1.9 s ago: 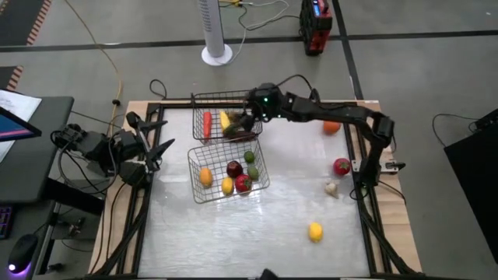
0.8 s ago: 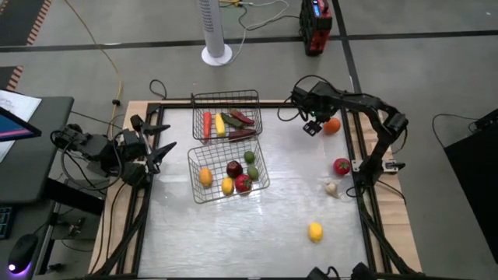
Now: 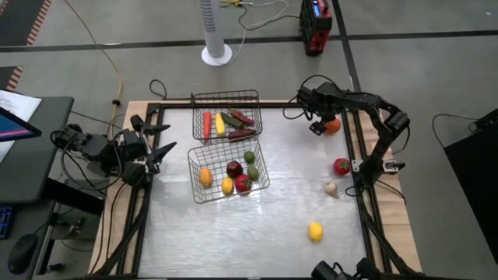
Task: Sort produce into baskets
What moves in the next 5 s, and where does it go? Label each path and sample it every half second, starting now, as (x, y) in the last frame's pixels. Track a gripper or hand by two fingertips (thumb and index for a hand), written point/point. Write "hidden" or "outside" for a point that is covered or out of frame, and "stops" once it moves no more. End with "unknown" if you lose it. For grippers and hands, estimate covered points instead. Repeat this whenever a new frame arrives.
orange: (331, 125) (323, 137) (315, 148) (289, 160) (256, 160) (245, 164) (248, 172) (251, 180) stops
yellow lemon: (227, 186) (227, 186) (227, 186) (227, 186) (227, 186) (225, 186) (220, 186) (216, 187) stops
robot's right gripper: (326, 129)/(337, 115) (327, 135)/(339, 123) (324, 145)/(334, 134) (288, 170)/(295, 157) (244, 167)/(251, 152) (246, 170)/(253, 154) (279, 201)/(288, 183) (302, 221)/(314, 206) (306, 238)/(325, 229) (309, 241)/(326, 229) (309, 237)/(322, 228)

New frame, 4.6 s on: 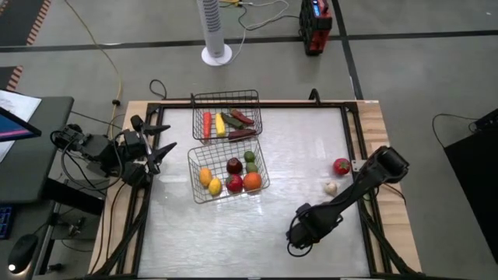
yellow lemon: hidden hidden (309, 222) (278, 199) (245, 171) (246, 163) stops
white garlic bulb: (331, 189) (331, 189) (331, 189) (331, 189) (331, 189) (331, 189) (331, 189) (331, 189) (331, 189) (330, 190) (298, 165)
robot's right gripper: (310, 239)/(327, 228) (310, 237)/(322, 228) (310, 232)/(319, 224) (267, 209)/(273, 199) (245, 176)/(251, 164) (273, 178)/(281, 163) (312, 192)/(320, 178) (330, 190)/(341, 179) (329, 194)/(341, 185) (324, 193)/(331, 188) (299, 187)/(305, 181)

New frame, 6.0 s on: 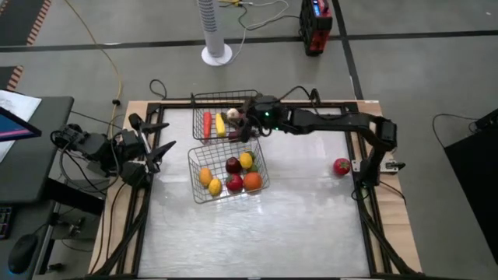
white garlic bulb: (233, 114) (246, 126) (249, 131) stops
red tomato: (342, 166) (342, 166) (342, 166) (344, 170) (346, 174) (350, 176) (351, 178) (349, 182) stops
robot's right gripper: (230, 119)/(235, 110) (264, 127)/(273, 117) (317, 155)/(327, 143) (337, 165)/(346, 152) (339, 175)/(348, 162) (339, 180)/(348, 168) (346, 178)/(349, 172) (322, 171)/(324, 168) (330, 188)/(336, 176) (340, 192)/(344, 177) (345, 194)/(348, 175)

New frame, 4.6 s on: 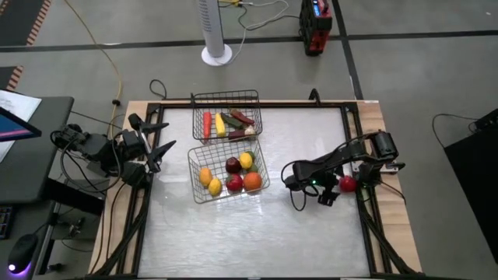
red tomato: (347, 184) (349, 184) (342, 184) (327, 181) (280, 170) (247, 165) (240, 168) stops
robot's left gripper: (169, 125)/(176, 141) (170, 125)/(177, 141) (170, 125)/(177, 141) (170, 125)/(176, 141) (170, 125)/(176, 141) (169, 125)/(176, 141) (169, 125)/(176, 141) (170, 132)/(173, 150) (169, 133)/(172, 151) (178, 142)/(181, 158) (178, 151)/(178, 167)
robot's right gripper: (341, 193)/(344, 176) (346, 194)/(349, 175) (351, 193)/(354, 177) (331, 190)/(337, 175) (284, 174)/(292, 161) (238, 179)/(243, 165) (242, 177)/(249, 162) (259, 168)/(266, 151) (272, 158)/(278, 142) (283, 153)/(288, 137) (298, 149)/(303, 133)

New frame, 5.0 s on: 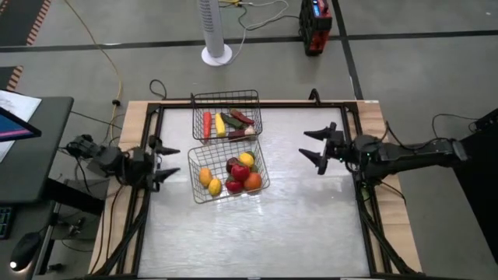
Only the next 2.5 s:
human hand: outside outside outside outside (1, 251)/(9, 234) (6, 252)/(25, 233)
robot's left gripper: (178, 151)/(178, 167) (190, 181)/(185, 196) (191, 173)/(188, 188) stops
robot's right gripper: (298, 149)/(303, 133) (306, 150)/(311, 138) (306, 149)/(312, 138) (305, 154)/(312, 143) stops

